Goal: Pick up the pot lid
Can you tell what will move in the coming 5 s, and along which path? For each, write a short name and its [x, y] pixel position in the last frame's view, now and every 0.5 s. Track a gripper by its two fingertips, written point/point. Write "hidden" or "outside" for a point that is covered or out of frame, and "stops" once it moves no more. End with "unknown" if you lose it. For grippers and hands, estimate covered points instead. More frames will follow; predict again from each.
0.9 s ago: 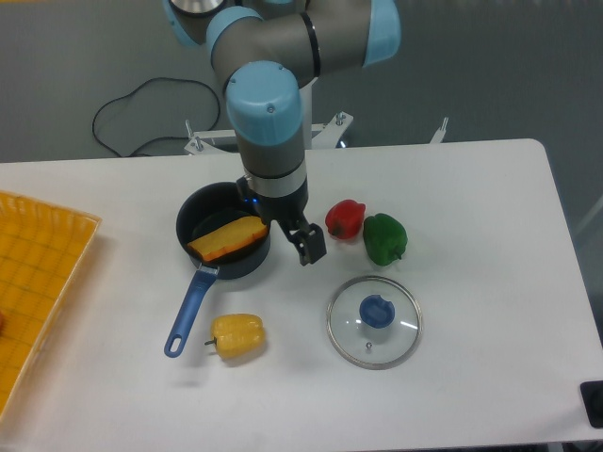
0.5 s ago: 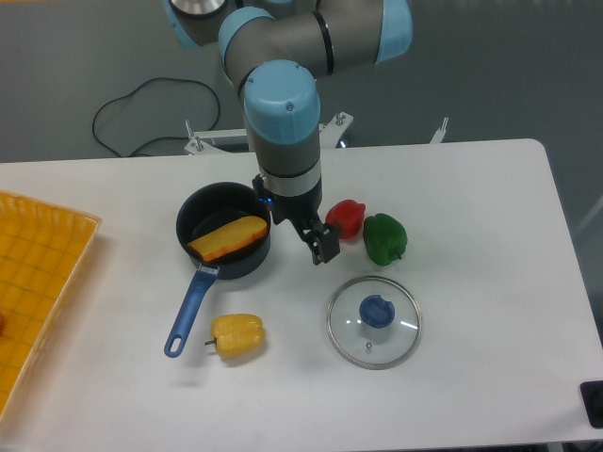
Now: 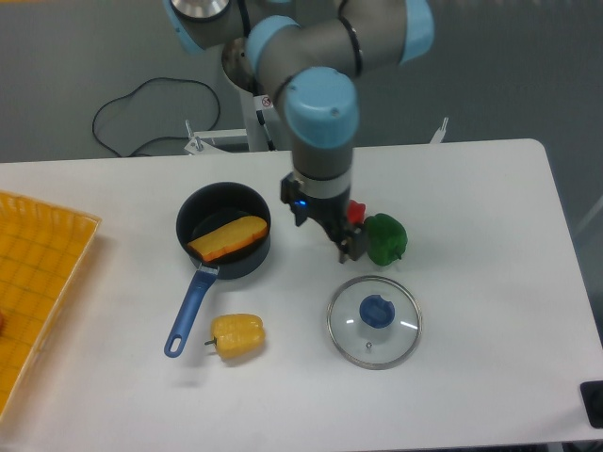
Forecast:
glass pot lid with blue knob: [374, 322] [374, 322] [374, 322] [374, 322] [374, 322] [374, 322] [374, 322] [374, 322] [373, 321] [367, 312] [360, 303]
gripper: [341, 257]/[301, 223] [404, 274]/[360, 245] [427, 304]/[382, 276] [417, 317]/[373, 289] [407, 321]/[364, 293] [401, 326]/[358, 297] [401, 327]/[359, 298] [396, 326]/[359, 301] [390, 323]/[363, 305] [390, 316]/[376, 306] [381, 302]/[367, 292]

